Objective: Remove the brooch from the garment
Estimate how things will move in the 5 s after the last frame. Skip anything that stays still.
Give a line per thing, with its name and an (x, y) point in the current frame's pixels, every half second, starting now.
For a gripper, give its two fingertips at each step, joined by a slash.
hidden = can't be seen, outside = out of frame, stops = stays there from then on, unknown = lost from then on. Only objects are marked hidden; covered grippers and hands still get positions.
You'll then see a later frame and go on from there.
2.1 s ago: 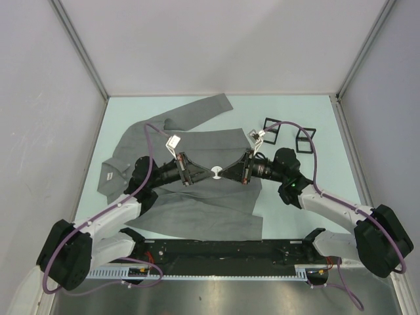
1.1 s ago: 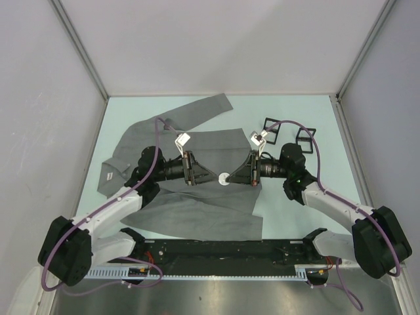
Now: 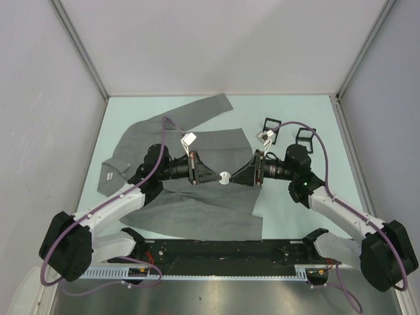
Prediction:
round blue brooch with white back: (224, 178) (224, 177) (224, 177) (225, 177) (225, 177) (224, 177) (225, 177) (222, 172) (222, 159) hidden hidden
robot's left gripper: (221, 177)/(221, 177) (222, 175)/(222, 175) (222, 176)/(222, 176) (222, 176)/(222, 176) (222, 176)/(222, 176) (221, 177)/(221, 177) (222, 177)/(222, 177) (219, 174)/(219, 174) (211, 162)/(211, 162) (250, 138)/(250, 138) (272, 132)/(272, 132)
robot's right gripper: (230, 179)/(231, 176) (228, 177)/(231, 173) (226, 175)/(227, 173) (224, 177)/(225, 176) (224, 177)/(224, 176) (222, 176)/(222, 176) (220, 176)/(222, 173) (232, 174)/(236, 171) (240, 161)/(246, 166) (293, 157)/(302, 165) (310, 152)/(321, 161)

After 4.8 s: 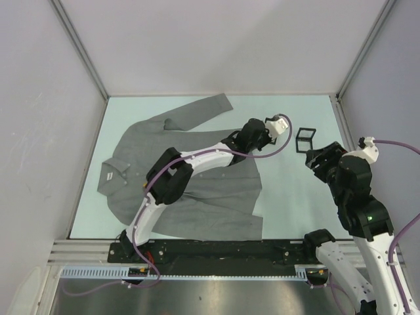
robot's left gripper: (268, 135)/(268, 135) (271, 132)/(271, 132) (267, 132)/(267, 132) (267, 132)/(267, 132) (267, 132)/(267, 132) (268, 134)/(268, 134) (268, 132)/(268, 132) (268, 133)/(268, 133) (269, 130)/(271, 136) (268, 132)/(273, 143) (225, 118)/(237, 127)
robot's right gripper: (309, 151)/(319, 160) (312, 152)/(324, 161) (313, 153)/(325, 161) (313, 154)/(325, 162) (313, 154)/(325, 162) (313, 154)/(325, 162) (313, 154)/(325, 163) (313, 154)/(325, 162) (312, 154)/(323, 162) (310, 155)/(322, 163) (298, 146)/(311, 153)

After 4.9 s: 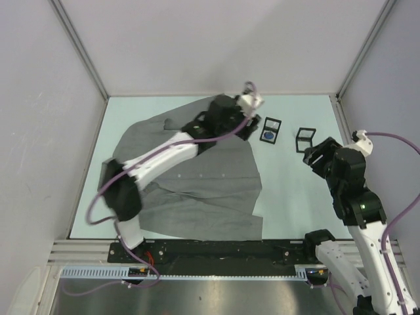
robot's left gripper: (246, 116)/(256, 127) (145, 163)/(159, 158) (136, 190)/(141, 185) (139, 189)/(147, 184) (143, 184)/(152, 181) (142, 186)/(153, 183) (146, 184)/(148, 183) (143, 180)/(148, 179) (142, 187)/(150, 185) (145, 184)/(145, 184) (146, 180)/(146, 180)
robot's right gripper: (306, 150)/(319, 158) (222, 149)/(236, 149) (162, 173)/(164, 172) (158, 187)/(158, 187) (160, 185)/(160, 185) (160, 185)/(160, 185) (160, 186)/(160, 186) (158, 188)/(159, 188) stops

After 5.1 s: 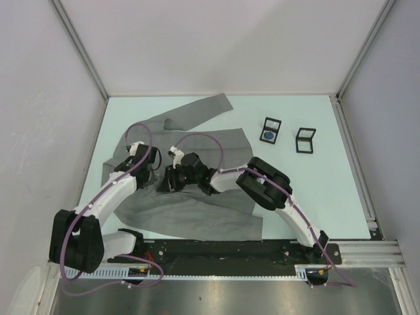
robot's left gripper: (146, 181)/(146, 181) (144, 186)/(144, 186) (144, 188)/(144, 188) (137, 196)/(144, 190) (131, 190)/(139, 183) (128, 191)/(137, 182) (134, 194)/(141, 187) (133, 194)/(142, 185) (132, 191)/(140, 183) (138, 184)/(138, 184) (141, 183)/(141, 183)
robot's right gripper: (158, 190)/(161, 189) (157, 190)/(161, 188) (152, 190)/(154, 189) (149, 192)/(149, 192) (144, 193)/(144, 193) (145, 197)/(146, 197) (148, 187)/(149, 186) stops

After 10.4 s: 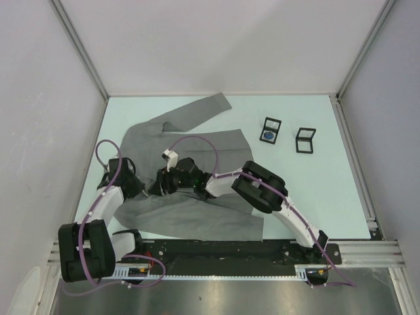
small orange brooch: (145, 192) (145, 191) (145, 190) (143, 190) (142, 190) (140, 192) (136, 197) (135, 200) (177, 164) (218, 165) (226, 181)
robot's left gripper: (140, 190)/(142, 188) (138, 191)/(144, 185) (135, 191)/(143, 184) (133, 192)/(141, 183) (129, 194)/(140, 182) (127, 200)/(138, 184) (122, 199)/(134, 182) (115, 192)/(129, 174) (143, 170)/(153, 158) (184, 175)/(192, 170) (197, 184)/(200, 179)
robot's right gripper: (149, 191)/(156, 187) (149, 191)/(153, 188) (145, 197)/(151, 191) (144, 192)/(147, 190) (143, 191)/(143, 191) (145, 190)/(145, 190) (141, 194)/(141, 194) (137, 199)/(137, 199) (178, 158)/(178, 158) (227, 168)/(227, 168) (230, 185)/(230, 185)

